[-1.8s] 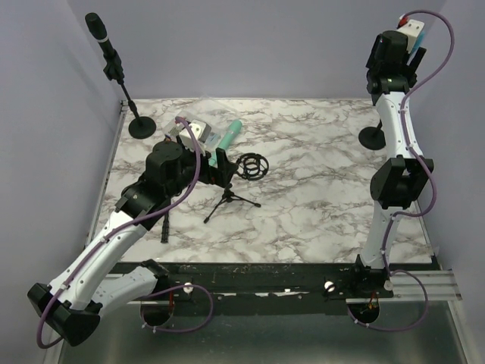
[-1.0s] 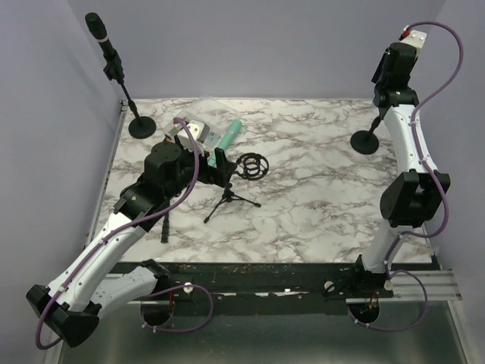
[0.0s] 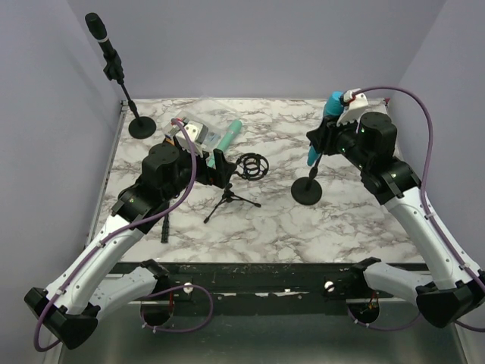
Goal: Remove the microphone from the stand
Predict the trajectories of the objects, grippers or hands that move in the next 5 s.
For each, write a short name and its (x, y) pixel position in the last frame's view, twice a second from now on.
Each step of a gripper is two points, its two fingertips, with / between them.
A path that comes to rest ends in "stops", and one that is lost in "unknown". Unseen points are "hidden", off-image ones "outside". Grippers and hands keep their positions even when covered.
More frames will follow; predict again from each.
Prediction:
blue microphone: (324, 128) (301, 140) (297, 145) (298, 146) (299, 146) (299, 146) (299, 146) (298, 145) (289, 147) (279, 153) (273, 162)
short black round-base stand: (311, 173) (293, 183) (289, 186) (289, 187) (289, 187) (289, 187) (289, 187) (289, 187) (286, 189) (279, 197) (273, 204)
robot's left gripper: (212, 154)/(237, 165) (212, 154)/(237, 165) (216, 156)/(240, 167) (221, 158)/(244, 170) (238, 153)/(260, 170) (268, 149)/(297, 163) (284, 133)/(316, 145) (287, 135)/(313, 144) (289, 142)/(298, 147) (284, 152)/(291, 159) (283, 168)/(287, 178)
robot's right gripper: (308, 133)/(318, 130) (279, 149)/(289, 145) (274, 149)/(292, 144) (280, 154)/(304, 147) (300, 154)/(325, 149) (325, 170)/(350, 172) (326, 170)/(351, 173) (327, 171)/(351, 174) (319, 172)/(344, 174) (312, 175)/(338, 173) (280, 199)/(298, 181)

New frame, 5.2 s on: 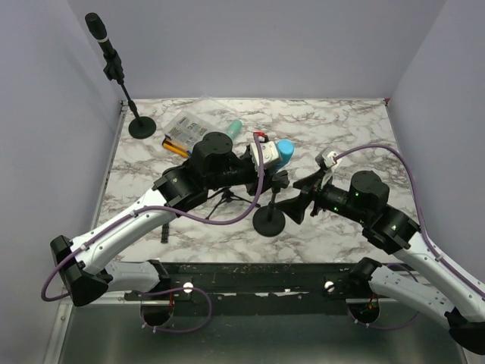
blue microphone: (272, 165) (267, 164) (264, 163) (260, 161) (250, 167) (250, 164) (250, 162) (251, 162) (245, 160) (220, 153) (206, 148)
robot's left gripper: (282, 170)/(285, 179) (273, 157)/(286, 185) (263, 145)/(282, 167) (269, 153)/(275, 163) (256, 163)/(261, 174) (257, 159)/(261, 169) (259, 159)/(263, 169) (259, 156)/(263, 165) (260, 158)/(264, 167) (223, 146)/(230, 155) (213, 139)/(221, 146)
robot's right gripper: (277, 203)/(293, 184) (277, 200)/(294, 182) (277, 199)/(295, 182) (276, 197)/(293, 181) (260, 203)/(270, 181) (258, 202)/(266, 174) (258, 195)/(263, 174) (257, 189)/(263, 172) (260, 181)/(264, 172) (266, 176)/(271, 167) (265, 182)/(281, 162)

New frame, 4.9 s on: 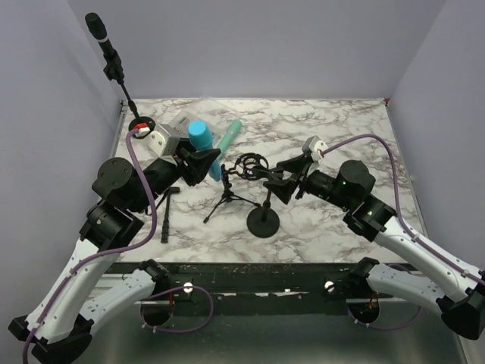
blue microphone: (205, 149) (206, 146) (214, 150) (221, 155) (221, 158) (224, 146) (255, 87) (268, 110) (258, 135) (253, 144) (241, 140)
robot's left gripper: (210, 140)/(219, 148) (210, 137)/(219, 144) (219, 141)/(227, 148) (229, 147)/(236, 154) (229, 148)/(235, 157) (211, 136)/(232, 159) (169, 127)/(200, 136) (170, 126)/(201, 135) (172, 127)/(203, 135) (175, 127)/(205, 135) (177, 126)/(207, 134)
robot's right gripper: (265, 181)/(277, 163) (270, 164)/(290, 144) (236, 164)/(245, 147) (222, 168)/(224, 159) (216, 176)/(217, 163) (215, 163)/(217, 154) (247, 92)/(254, 92) (262, 112)/(268, 116) (252, 137)/(257, 142) (246, 142)/(253, 149) (246, 138)/(258, 152)

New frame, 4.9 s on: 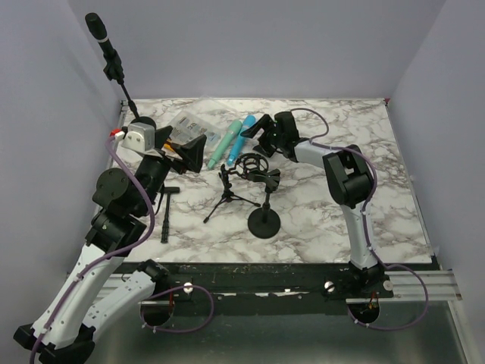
robot's left gripper: (175, 126)/(206, 134) (205, 132)/(230, 149) (233, 143)/(250, 166) (238, 146)/(254, 171) (243, 152)/(258, 177) (238, 149)/(256, 174) (225, 142)/(247, 165) (224, 141)/(247, 162) (214, 140)/(240, 157) (208, 136)/(236, 151) (189, 132)/(220, 138)
robot's right gripper: (242, 135)/(254, 149) (276, 137)/(291, 149) (295, 156)/(308, 158) (274, 172)/(283, 173) (267, 172)/(276, 174) (273, 176)/(280, 175) (270, 187)/(280, 188) (270, 189)/(283, 190) (271, 168)/(286, 168) (285, 184)/(305, 187) (293, 183)/(314, 188)

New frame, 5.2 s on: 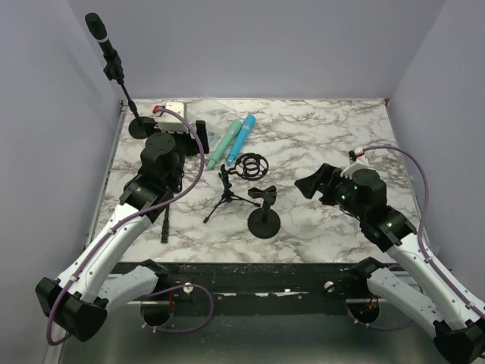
black microphone: (104, 42) (104, 42) (104, 42) (104, 42) (104, 42) hidden hidden (285, 66) (337, 107) (319, 117) (310, 120)
tall black round-base stand: (133, 106) (133, 106) (133, 106) (133, 106) (134, 105) (142, 97) (177, 97) (266, 124) (311, 154) hidden hidden
robot's left gripper: (172, 124)/(203, 126) (115, 104)/(142, 92) (93, 53)/(120, 43) (86, 35)/(114, 26) (98, 34)/(102, 33) (94, 27)/(103, 25) (142, 4)/(153, 5) (280, 52)/(288, 59) (340, 98)/(350, 103) (315, 101)/(326, 103) (307, 114)/(320, 114)
robot's right gripper: (297, 181)/(318, 186) (290, 185)/(310, 185) (286, 187)/(305, 186) (280, 188)/(300, 189) (279, 182)/(299, 183) (281, 181)/(302, 181) (288, 180)/(309, 179) (303, 179)/(324, 179) (317, 179)/(341, 183) (320, 180)/(345, 186) (313, 181)/(338, 186)

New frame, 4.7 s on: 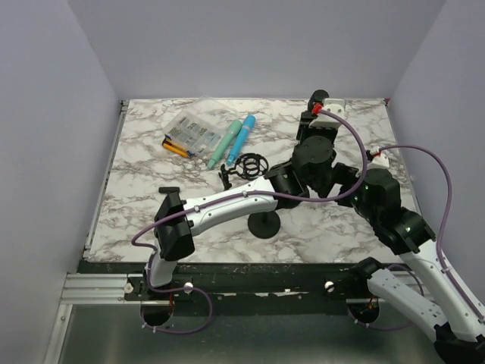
tall black round-base stand: hidden (294, 175) (294, 175) (294, 175) (294, 175) (294, 175) (296, 174) (296, 174) (295, 174) (295, 174) (293, 166)
robot's left gripper: (311, 111)/(322, 112) (299, 118)/(333, 121) (267, 142)/(293, 157) (243, 136)/(263, 154) (279, 109)/(293, 130) (313, 96)/(325, 119) (318, 93)/(327, 101) (306, 95)/(320, 99) stops
robot's right gripper: (317, 180)/(342, 186) (309, 183)/(333, 186) (307, 168)/(332, 169) (294, 141)/(318, 147) (306, 149)/(330, 149) (300, 167)/(324, 164) (304, 163)/(330, 160) (301, 150)/(328, 144) (297, 145)/(321, 138) (296, 142)/(313, 137) (292, 145)/(315, 137)

